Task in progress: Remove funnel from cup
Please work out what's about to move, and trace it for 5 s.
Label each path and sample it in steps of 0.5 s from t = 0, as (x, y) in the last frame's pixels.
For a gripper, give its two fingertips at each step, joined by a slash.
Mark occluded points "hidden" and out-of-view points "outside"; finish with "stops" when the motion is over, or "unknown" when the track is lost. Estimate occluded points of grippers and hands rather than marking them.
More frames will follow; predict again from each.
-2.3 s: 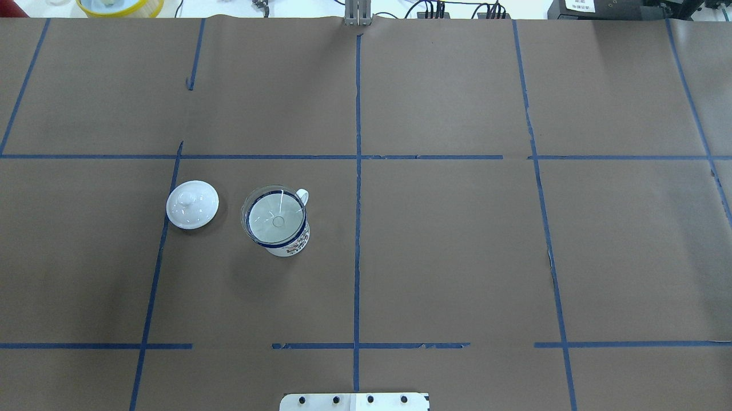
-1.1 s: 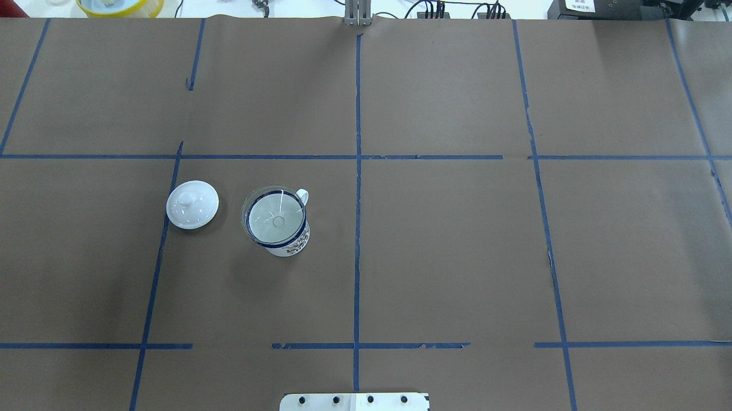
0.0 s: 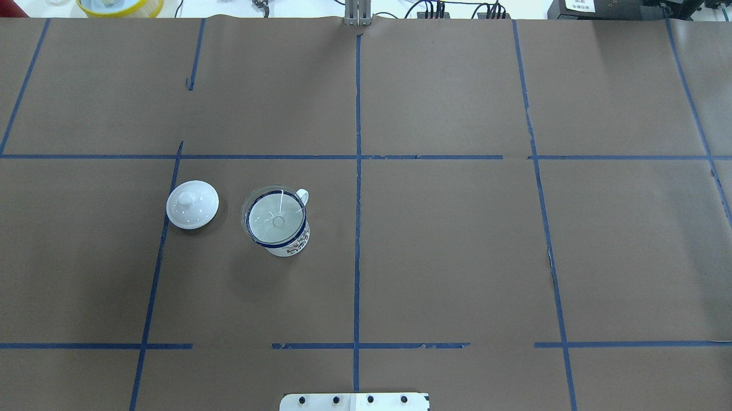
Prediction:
robot's left gripper: outside outside outside/(5, 83) (74, 105)/(127, 102) (161, 143)/(212, 147) (201, 163)/(250, 171) (217, 190)/(264, 199) (225, 205)/(269, 213) (238, 209)/(261, 214) (246, 211)/(254, 213) (250, 211)/(251, 211)

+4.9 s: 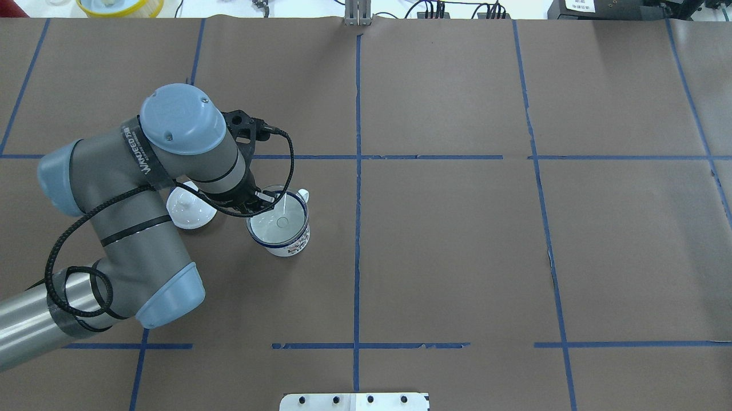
clear glass funnel: (278, 216) (276, 209) (262, 189) (248, 157) (252, 99) (257, 42) (243, 30) (241, 70) (236, 89) (231, 102) (230, 105)
robot's left gripper: (250, 211)/(252, 211) (248, 205)/(249, 205) (230, 183)/(231, 184) (213, 159)/(215, 159) (224, 107)/(226, 107) (230, 44)/(231, 44) (213, 30)/(214, 30) (217, 71)/(219, 71) (214, 94)/(215, 94) (209, 102)/(210, 102) (206, 104)/(208, 104)

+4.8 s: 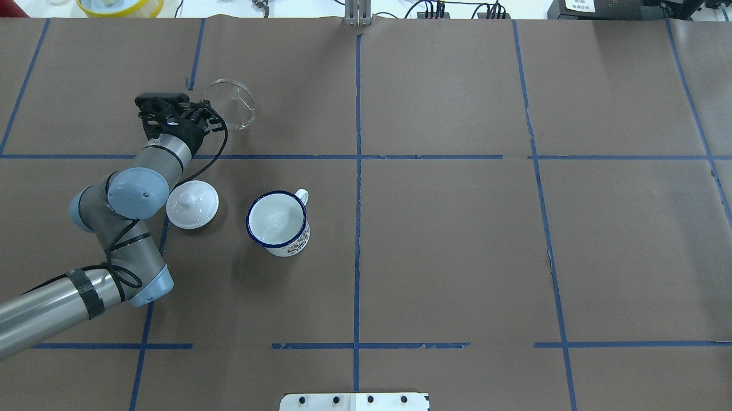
robot's left gripper: (207, 103)/(209, 103) (205, 104)/(209, 104) (190, 103)/(225, 104) (185, 103)/(224, 111) (150, 148)/(187, 158) (157, 169)/(198, 176) (164, 175)/(204, 181) (168, 184)/(204, 188) (170, 186)/(202, 190) (172, 190)/(202, 194) (173, 193)/(201, 197)

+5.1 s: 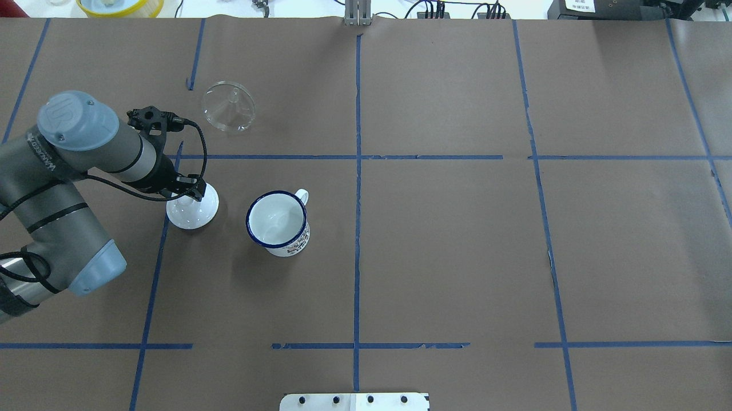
white lid with knob: (192, 204) (192, 204) (192, 204) (192, 204) (189, 204) (192, 193) (214, 196) (247, 207) (276, 216) stops
robot's left gripper: (173, 194)/(200, 197) (174, 195)/(199, 198) (175, 196)/(200, 199) (182, 198)/(197, 200) (177, 196)/(193, 198) (169, 181)/(189, 182) (212, 191)/(232, 190) (253, 212)/(272, 211) (264, 208)/(283, 206) stops

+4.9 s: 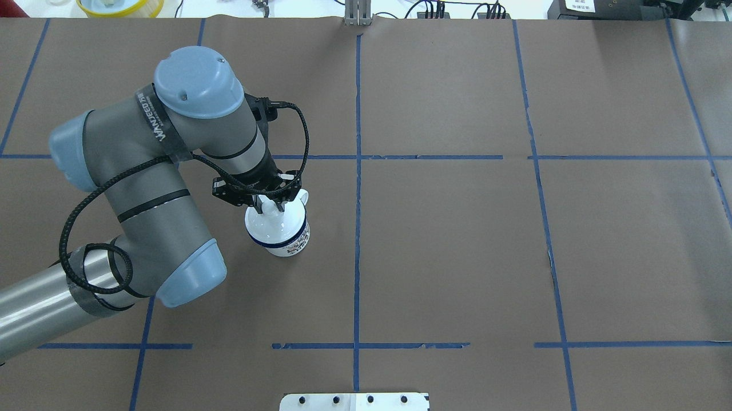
robot's left gripper: (264, 209)/(282, 207) (265, 209)/(283, 208) (251, 206)/(292, 203) (246, 203)/(294, 200) (215, 161)/(264, 163) (120, 79)/(169, 93) outside/(45, 72) outside outside outside outside

